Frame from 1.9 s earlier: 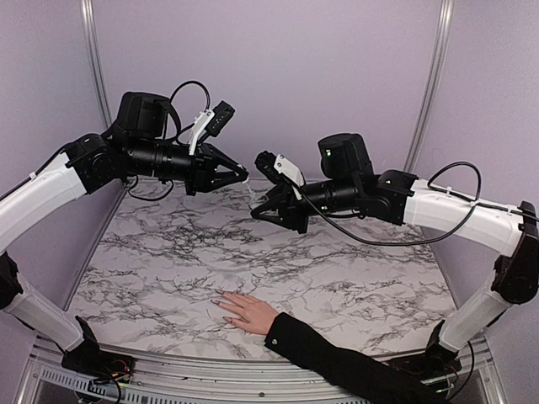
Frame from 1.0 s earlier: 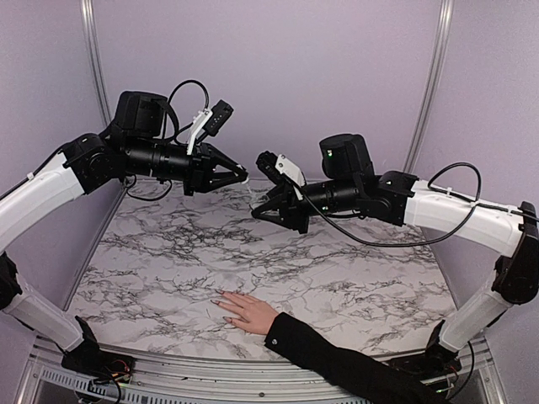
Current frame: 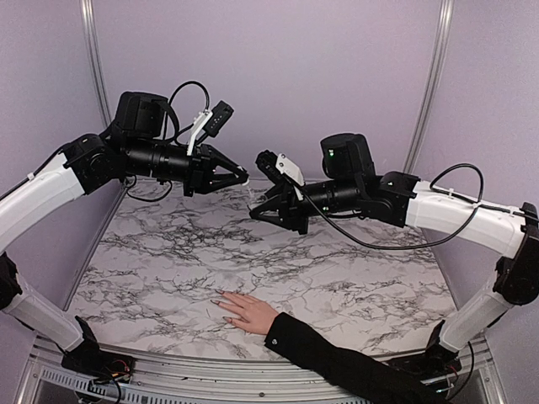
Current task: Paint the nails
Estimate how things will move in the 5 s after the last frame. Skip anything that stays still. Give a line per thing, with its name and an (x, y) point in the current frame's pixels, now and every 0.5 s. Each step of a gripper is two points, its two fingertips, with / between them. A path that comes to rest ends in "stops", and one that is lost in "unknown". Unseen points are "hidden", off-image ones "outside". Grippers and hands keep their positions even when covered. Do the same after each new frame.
white-capped nail polish brush: (244, 179) (244, 180) (235, 184) (209, 219) (196, 244) (186, 249) (206, 277) (213, 286) (214, 285) (215, 289) (216, 291)
small clear nail polish bottle: (254, 207) (254, 206) (266, 208) (284, 201) (298, 192) (303, 188) stops
robot's left gripper: (243, 174)/(245, 177) (243, 175)/(245, 178) (241, 173)/(242, 176) (206, 215)/(209, 217) (193, 251)/(198, 251) (180, 247)/(185, 246) (201, 276)/(206, 275) (208, 283)/(213, 283) (207, 280)/(212, 280) (208, 285)/(213, 284) (209, 287)/(214, 287)
robot's right gripper: (252, 214)/(254, 207) (253, 213)/(255, 206) (261, 213)/(263, 207) (281, 207)/(284, 202) (299, 196)/(302, 191) (299, 197)/(303, 193) (302, 191)/(305, 186) stops

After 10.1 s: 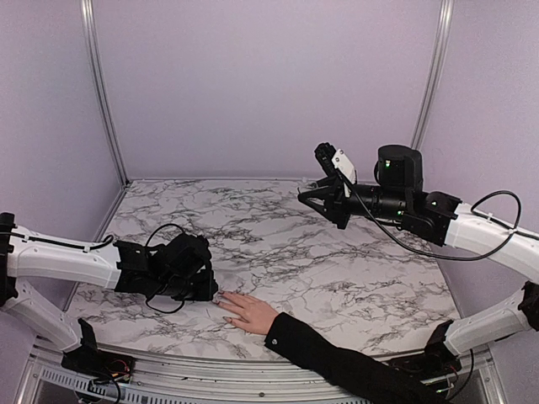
white-capped nail polish brush: (217, 292) (217, 293) (214, 296) (211, 287) (218, 291) (217, 293) (213, 294) (207, 287) (216, 291) stops
robot's left gripper: (211, 289)/(216, 289) (211, 289)/(216, 289) (208, 293)/(213, 293) (204, 283)/(209, 283) (212, 287)/(217, 287) (210, 290)/(215, 290) (206, 292)/(211, 292) (199, 285)/(204, 285) (210, 288)/(215, 288) (210, 290)/(215, 291) (206, 292)/(211, 292)

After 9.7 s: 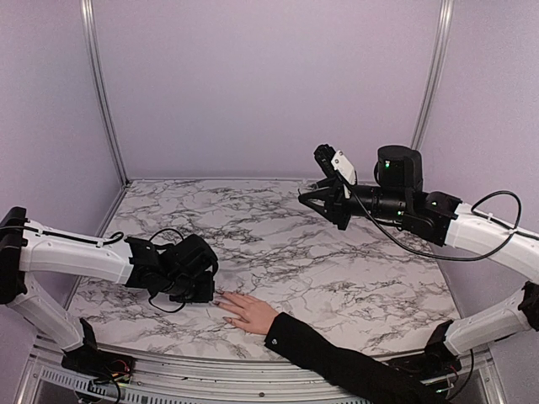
robot's left gripper: (206, 292)/(211, 292) (200, 282)/(205, 282) (209, 288)/(214, 288) (208, 293)/(213, 293) (205, 286)/(210, 286) (211, 286)/(216, 286) (212, 289)/(217, 289) (208, 289)/(213, 289) (202, 284)/(207, 284) (206, 292)/(211, 292) (207, 282)/(212, 282)

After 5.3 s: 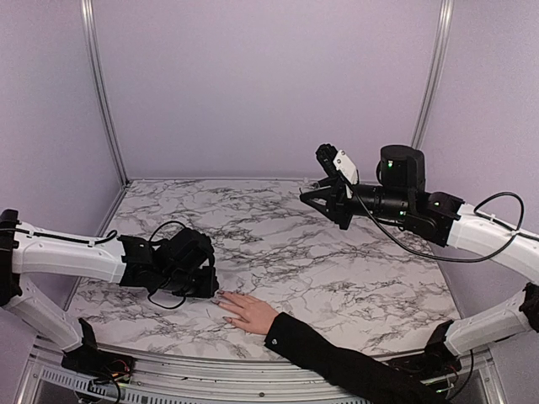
white-capped nail polish brush: (218, 290) (218, 291) (216, 290) (217, 291) (217, 292) (216, 294) (215, 294) (215, 295) (214, 295) (207, 286) (195, 269)
robot's left gripper: (212, 287)/(217, 287) (212, 287)/(217, 287) (210, 287)/(215, 287) (211, 288)/(216, 288) (211, 289)/(216, 289) (209, 291)/(214, 290) (209, 291)/(214, 291) (209, 293)/(214, 293) (208, 292)/(213, 292) (204, 289)/(209, 289) (196, 283)/(201, 283)

